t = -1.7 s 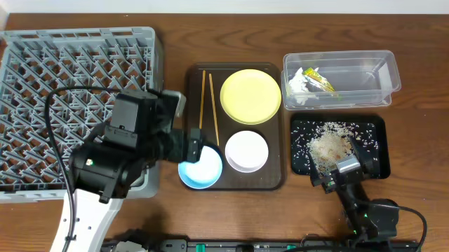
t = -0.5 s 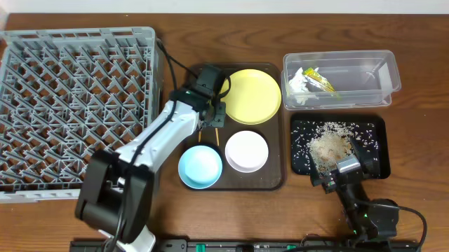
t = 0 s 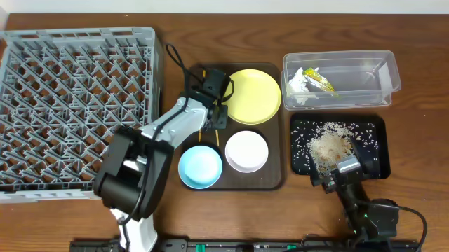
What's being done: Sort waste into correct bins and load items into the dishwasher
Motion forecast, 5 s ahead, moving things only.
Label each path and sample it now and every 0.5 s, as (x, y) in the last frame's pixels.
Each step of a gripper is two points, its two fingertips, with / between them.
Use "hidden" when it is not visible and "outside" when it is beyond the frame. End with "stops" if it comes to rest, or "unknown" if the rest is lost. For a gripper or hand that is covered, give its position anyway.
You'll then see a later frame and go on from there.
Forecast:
wooden chopstick: (214, 109) (210, 99) (185, 91) (143, 89) (144, 94) (144, 98) stops
wooden chopstick: (202, 106) (202, 106) (202, 106) (202, 106) (202, 106) (202, 106) (201, 107) (190, 106) (150, 95) (144, 109) (142, 111)
left gripper: (217, 117)/(212, 116) (213, 110)/(208, 109) (187, 104)/(182, 104) (155, 103)/(149, 103) (175, 105)/(166, 104) (195, 106)/(184, 105) (202, 109)/(193, 107) (193, 108)/(187, 107) (154, 98)/(147, 98) (151, 106)/(139, 106) (176, 119)/(164, 118)

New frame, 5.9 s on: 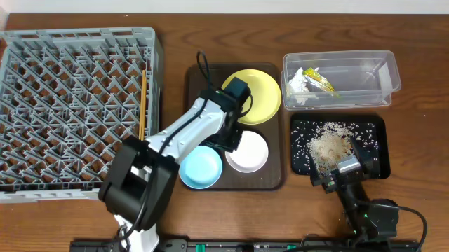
pale pink bowl: (246, 151) (222, 136) (165, 104) (105, 96) (112, 85) (112, 67) (111, 71) (118, 75) (134, 86) stops
left gripper: (236, 145)/(223, 141) (209, 131)/(204, 128) (156, 102)/(152, 98) (94, 95)/(98, 104) (101, 81)/(105, 90) (101, 64)/(105, 72) (99, 67)/(102, 75) (112, 67)/(115, 76) (150, 72)/(154, 87) (191, 116)/(179, 123) (192, 158)/(178, 156)

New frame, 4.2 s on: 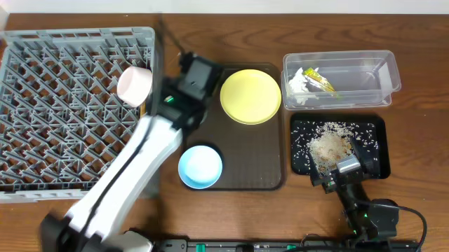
light blue bowl: (200, 167) (200, 167) (200, 167) (168, 147) (136, 127) (114, 115) (109, 114) (113, 119) (123, 133) hidden (133, 141)
left gripper: (180, 67)/(175, 87) (199, 148)/(181, 147) (187, 165)/(176, 162) (156, 145)/(150, 147) (124, 126)/(125, 132) (103, 113)/(107, 121) (98, 109)/(102, 118) (103, 113)/(107, 123) (122, 106)/(129, 124) (188, 95)/(187, 118) (226, 95)/(220, 103)

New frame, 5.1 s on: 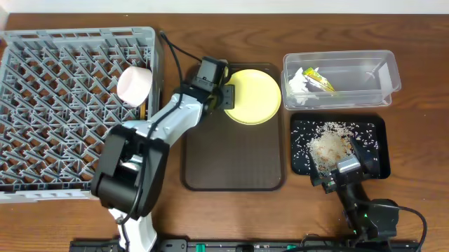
yellow plate: (250, 97) (250, 100) (199, 93) (108, 91) (85, 89) (82, 87) (81, 86) (79, 84) (78, 86) (89, 90) (93, 91)
left gripper: (232, 95)/(225, 99) (230, 98)/(225, 100) (180, 94)/(174, 95) (95, 86)/(97, 89) (69, 83)/(74, 86) (62, 82)/(68, 85) (59, 82)/(65, 85) (57, 80)/(63, 83) (55, 81)/(62, 84) (64, 76)/(75, 93) (123, 97)/(125, 120)

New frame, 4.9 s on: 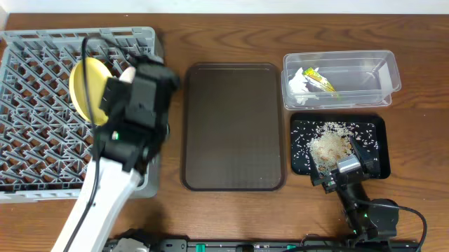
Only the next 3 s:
left gripper: (104, 91)/(107, 112) (202, 123)/(198, 153) (195, 120)/(187, 154) (166, 124)/(116, 126) (165, 137)/(121, 134) (171, 141)/(131, 139) (173, 143)/(135, 141)

